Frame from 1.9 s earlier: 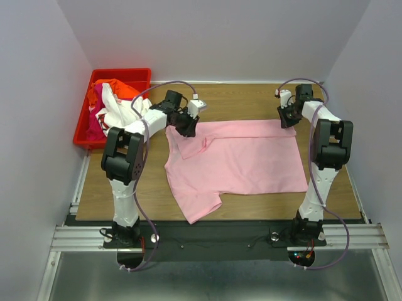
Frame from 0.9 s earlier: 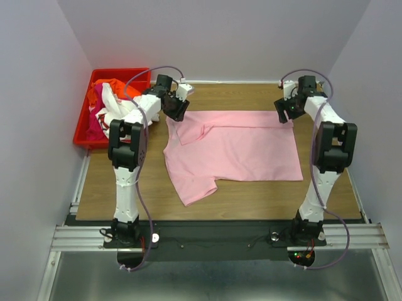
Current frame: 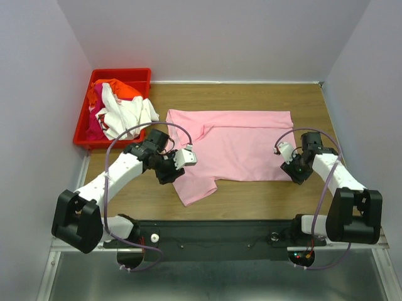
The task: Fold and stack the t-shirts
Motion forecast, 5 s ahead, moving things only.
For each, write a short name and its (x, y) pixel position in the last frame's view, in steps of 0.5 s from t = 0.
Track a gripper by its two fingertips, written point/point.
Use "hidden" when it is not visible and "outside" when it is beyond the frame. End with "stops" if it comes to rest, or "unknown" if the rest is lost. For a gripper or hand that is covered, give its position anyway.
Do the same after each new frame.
pink t-shirt: (229, 150) (229, 150) (229, 150) (229, 150) (228, 151) (226, 151) (232, 142) (232, 139) stops
robot's left gripper: (171, 171)/(174, 181) (172, 175)/(174, 184) (172, 175)/(174, 184) (176, 180)/(177, 188) (179, 184)/(179, 184) (174, 182)/(174, 182) (173, 152)/(173, 152) (175, 143)/(175, 143) (177, 138)/(177, 138) (171, 133)/(176, 141) (165, 144)/(172, 151)
robot's right gripper: (294, 182)/(299, 175) (295, 183)/(299, 177) (295, 180)/(300, 174) (297, 177)/(297, 177) (297, 177)/(297, 177) (301, 171)/(301, 171) (298, 150)/(298, 150) (294, 144)/(294, 144) (294, 138)/(294, 138) (289, 137)/(297, 130) (299, 140)/(308, 136)

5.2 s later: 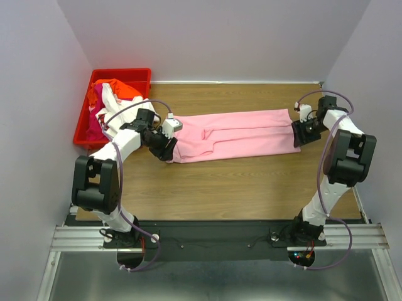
pink t-shirt: (233, 136) (233, 136) (233, 136) (233, 136) (233, 138) (233, 143) (233, 144) (233, 144) (233, 144) (233, 144) (238, 147)
robot's left gripper: (166, 152)/(173, 159) (170, 156)/(175, 160) (174, 158)/(175, 159) (174, 159)/(175, 160) (174, 159)/(174, 159) (167, 169)/(167, 169) (167, 159)/(170, 164) (179, 160)/(182, 164) stops
robot's right gripper: (295, 146)/(303, 143) (293, 148)/(300, 147) (294, 145)/(302, 144) (295, 147)/(299, 146) (299, 147)/(299, 147) (302, 159)/(302, 159) (302, 153)/(308, 152) (269, 119)/(272, 119) (207, 120)/(209, 119) (198, 131)/(200, 131) (205, 138)/(208, 137)

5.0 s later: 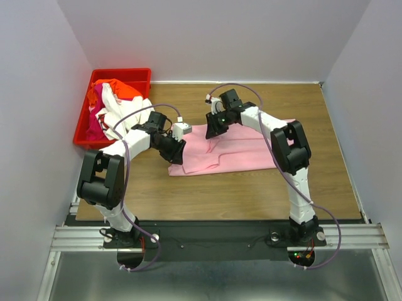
pink t-shirt: (238, 147) (238, 147) (239, 147) (239, 147) (239, 147) (239, 148) (238, 148) (238, 148) (239, 147) (244, 143) (245, 143)
robot's left gripper: (179, 160)/(183, 163) (179, 159)/(183, 163) (179, 160)/(182, 163) (184, 163)/(188, 168) (185, 160)/(184, 168) (191, 164)/(187, 171) (193, 171)/(189, 176) (191, 173)/(189, 176) (196, 152)/(196, 152) (191, 139)/(191, 139) (195, 125)/(195, 125)
robot's right gripper: (205, 138)/(208, 137) (205, 139)/(209, 137) (216, 146)/(218, 145) (219, 146)/(220, 145) (219, 147)/(221, 146) (218, 147)/(220, 146) (218, 147)/(220, 146) (218, 147)/(219, 146) (217, 147)/(219, 146) (228, 139)/(237, 134) (241, 134)/(249, 130)

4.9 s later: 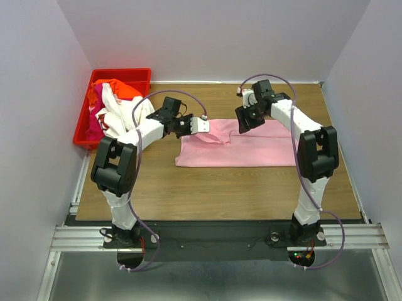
pink t-shirt: (245, 143) (244, 142) (243, 142) (242, 144) (242, 144) (241, 143) (234, 145) (232, 145) (230, 144) (227, 143) (226, 141)
robot's left gripper: (193, 130)/(193, 130) (191, 116)/(193, 119) (193, 114)/(195, 116) (191, 129)/(193, 131) (196, 147)/(196, 147) (195, 140)/(195, 140) (197, 110)/(197, 110) (207, 122)/(207, 122) (208, 129)/(208, 129) (202, 125)/(203, 125) (205, 129)/(206, 129)
robot's right gripper: (240, 132)/(249, 128) (264, 140)/(271, 137) (271, 155)/(274, 154) (266, 161)/(269, 160) (280, 129)/(283, 129) (282, 148)/(283, 148) (248, 162)/(250, 161) (254, 162)/(255, 161) (247, 172)/(248, 172) (238, 144)/(242, 142) (240, 137)/(244, 136)

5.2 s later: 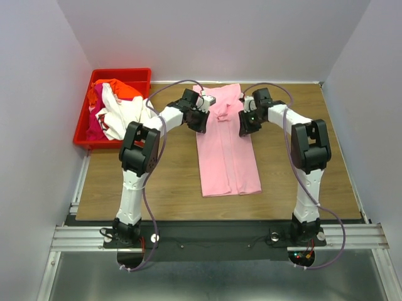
pink t-shirt: (226, 140) (219, 131) (218, 129) (218, 129) (218, 129) (218, 129) (217, 130) (216, 131) (215, 131) (215, 127) (214, 123)
robot's left gripper: (205, 131)/(205, 132) (199, 120)/(200, 120) (192, 115)/(197, 118) (186, 156)/(188, 163) (195, 175)/(194, 182) (197, 177)/(196, 185) (198, 176)/(198, 176) (198, 184)/(198, 184) (198, 152)/(198, 152) (196, 138)/(196, 138) (195, 127)/(195, 127)
robot's right gripper: (239, 135)/(243, 134) (234, 125)/(238, 125) (231, 123)/(245, 118) (242, 168)/(247, 161) (243, 182)/(246, 173) (241, 179)/(243, 174) (242, 174)/(242, 174) (248, 182)/(248, 182) (244, 155)/(244, 155) (242, 139)/(242, 139) (239, 129)/(239, 129)

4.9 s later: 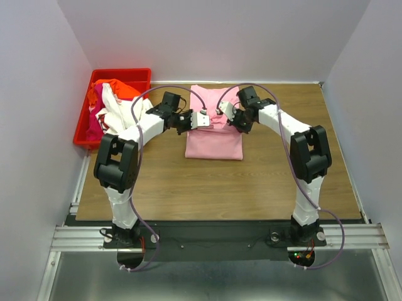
pink t-shirt: (214, 124) (214, 121) (214, 121) (214, 121) (214, 121) (214, 120) (215, 122) (214, 142) (215, 155) (214, 149) (212, 145)
robot's left gripper: (195, 127)/(195, 127) (194, 115)/(195, 122) (182, 116)/(185, 125) (186, 140)/(186, 151) (188, 144)/(188, 154) (188, 150)/(188, 150) (189, 141)/(189, 141) (190, 179)/(190, 179) (189, 176)/(189, 176) (191, 135)/(191, 135) (191, 149)/(191, 149)
robot's right gripper: (240, 130)/(240, 130) (237, 124)/(240, 116) (243, 123)/(246, 118) (234, 153)/(236, 148) (235, 158)/(237, 152) (236, 155)/(237, 154) (241, 146)/(241, 146) (248, 172)/(248, 172) (245, 168)/(245, 168) (242, 143)/(242, 143) (241, 152)/(241, 152)

